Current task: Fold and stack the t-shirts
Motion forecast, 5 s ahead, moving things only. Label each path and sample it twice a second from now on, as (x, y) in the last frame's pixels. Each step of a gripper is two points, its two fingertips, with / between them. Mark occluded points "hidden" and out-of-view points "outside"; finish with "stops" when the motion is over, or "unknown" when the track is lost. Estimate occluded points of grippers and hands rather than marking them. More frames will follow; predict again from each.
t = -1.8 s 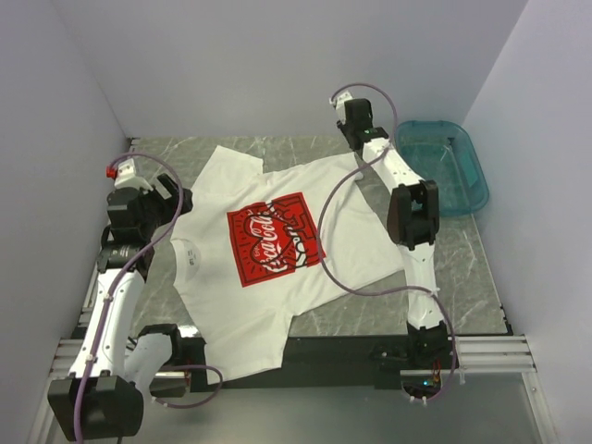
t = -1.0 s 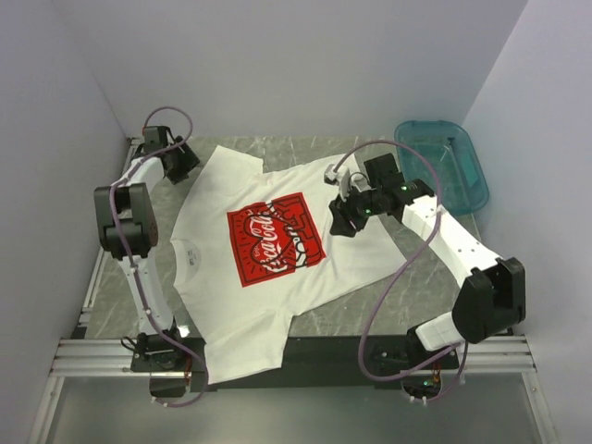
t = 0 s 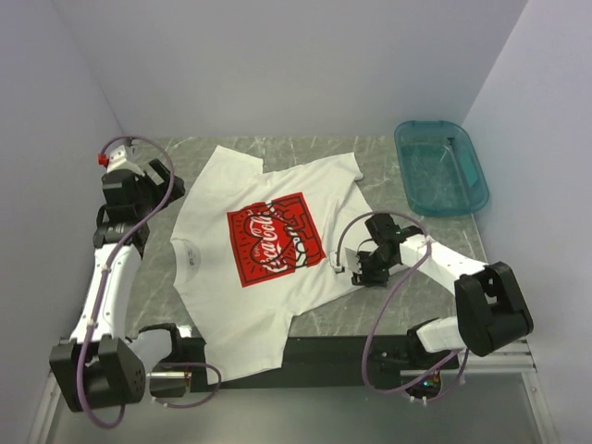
white t-shirt with red Coca-Cola print: (275, 251) (275, 251) (286, 256) (297, 261) (303, 264) (303, 264) (303, 265) (304, 267) (304, 270) stops
robot's left gripper: (155, 195)/(181, 181) (155, 205)/(183, 192) (164, 203)/(192, 193) (177, 202)/(203, 193) (191, 230)/(210, 216) (198, 241)/(211, 232) (201, 242)/(201, 242) (201, 261)/(201, 261) (196, 279)/(208, 267) (189, 200)/(203, 189) (196, 185)/(203, 182)
robot's right gripper: (366, 286)/(364, 273) (364, 283)/(364, 283) (398, 303)/(398, 303) (392, 299)/(388, 275) (343, 236)/(352, 222) (346, 235)/(356, 222) (347, 233)/(356, 219) (350, 231)/(360, 217) (352, 231)/(362, 218) (350, 229)/(360, 216) (343, 212)/(353, 201)

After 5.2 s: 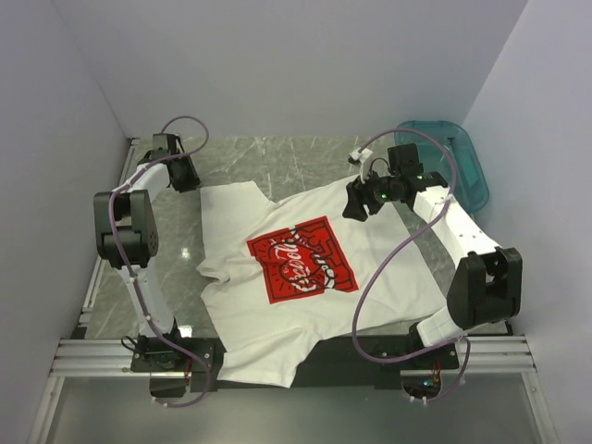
robot's left gripper: (196, 188)/(202, 185) (197, 188)/(202, 186) (198, 189)/(203, 187) (201, 188)/(204, 187) (204, 188)/(204, 188) (205, 174)/(205, 174) stops
robot's right gripper: (343, 215)/(353, 204) (343, 217)/(353, 206) (344, 217)/(353, 206) (343, 218)/(353, 207) (344, 218)/(354, 207) (359, 163)/(370, 160) (370, 172)/(378, 170) (368, 170)/(376, 168) (366, 173)/(374, 171) stops

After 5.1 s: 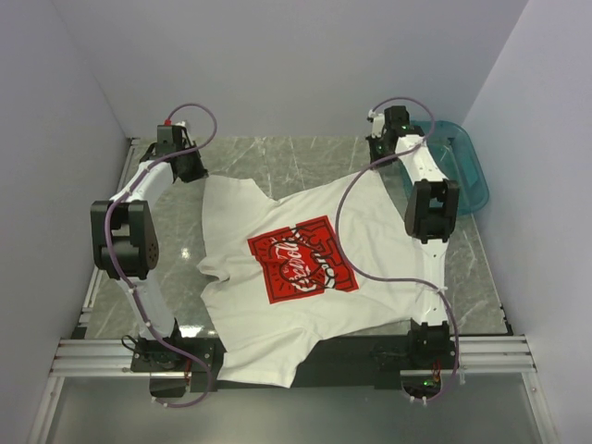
white t-shirt with red Coca-Cola print: (304, 268) (300, 238) (288, 160) (300, 189) (300, 242) (276, 235) (283, 235) (278, 221) stops
robot's left gripper: (207, 174)/(207, 174) (184, 139)/(184, 139) (117, 41)/(117, 41) outside outside (140, 76)/(140, 76) (177, 124)/(177, 124) (173, 101)/(173, 101) (185, 122)/(185, 122) (183, 112)/(183, 112) (185, 116)/(185, 116)
robot's right gripper: (372, 168)/(372, 168) (380, 122)/(380, 122) (461, 63)/(461, 63) outside (565, 68)/(565, 68) (420, 107)/(420, 107) (359, 123)/(359, 123) (356, 107)/(356, 107) (354, 113)/(354, 113) (355, 125)/(355, 125) (356, 123)/(356, 123)

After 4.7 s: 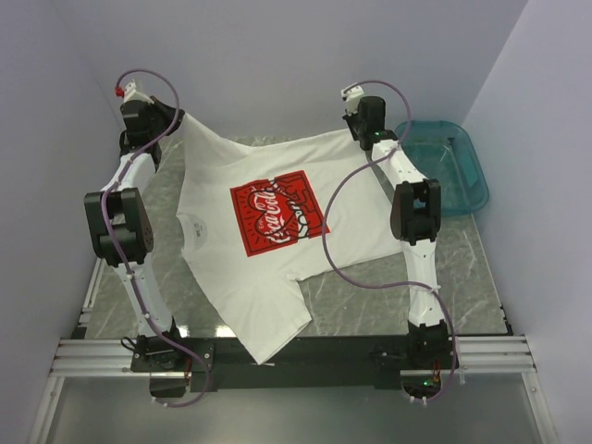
white t-shirt with red Coca-Cola print: (278, 225) (278, 225) (278, 225) (278, 225) (278, 227) (278, 228) (278, 230) (279, 233) (280, 236) stops
robot's left gripper: (183, 111)/(183, 111) (184, 114)/(184, 114) (184, 118)/(184, 118) (182, 118)/(182, 118) (182, 122)/(182, 122) (184, 129)/(184, 129) (187, 140)/(187, 140) (191, 150)/(191, 150) (196, 158)/(196, 158) (199, 162)/(199, 162) (204, 167)/(204, 167)
robot's right gripper: (356, 125)/(356, 125) (355, 123)/(355, 123) (356, 124)/(356, 124) (357, 125)/(357, 125) (357, 133)/(357, 133) (358, 135)/(358, 135) (359, 139)/(359, 139) (360, 141)/(360, 141) (362, 143)/(362, 143) stops

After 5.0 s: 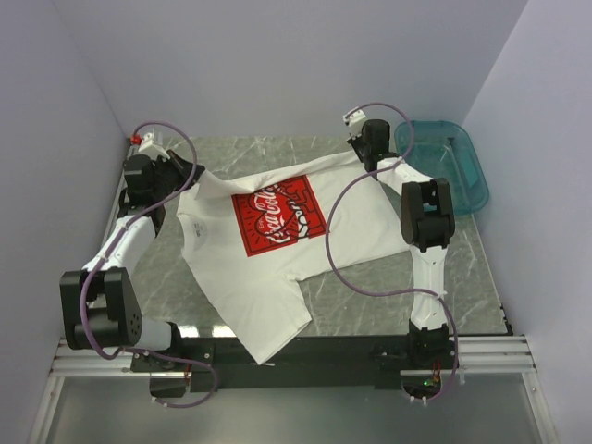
robot's left gripper: (204, 167)/(204, 167) (205, 168)/(205, 168) (208, 173)/(208, 173) (209, 174)/(209, 174) (213, 178)/(213, 178) (216, 184)/(216, 184) (221, 185)/(221, 185) (225, 190)/(225, 190) (224, 196)/(230, 195) (211, 207)/(230, 204) (209, 204)/(223, 200)
robot's right gripper: (364, 147)/(364, 147) (365, 149)/(365, 149) (367, 151)/(367, 150) (364, 166)/(377, 156) (360, 160)/(374, 149) (353, 171)/(365, 161) (351, 183)/(363, 173) (351, 186)/(363, 176) (351, 189)/(363, 178) (352, 193)/(364, 182) (349, 211)/(359, 199)

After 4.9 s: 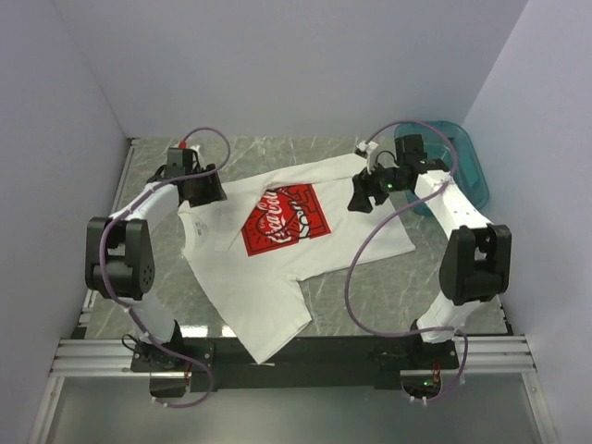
robot's left gripper: (211, 201)/(226, 197) (216, 210)/(226, 207) (220, 211)/(226, 209) (228, 214)/(228, 214) (231, 208)/(231, 208) (275, 234)/(281, 237) (246, 188)/(264, 191) (266, 186)/(277, 187) (270, 183)/(279, 184) (276, 185)/(276, 185) (274, 191)/(274, 191)
robot's right gripper: (348, 208)/(359, 196) (348, 227)/(357, 216) (347, 227)/(357, 216) (347, 227)/(357, 216) (348, 227)/(357, 216) (348, 227)/(358, 216) (349, 226)/(359, 215) stops

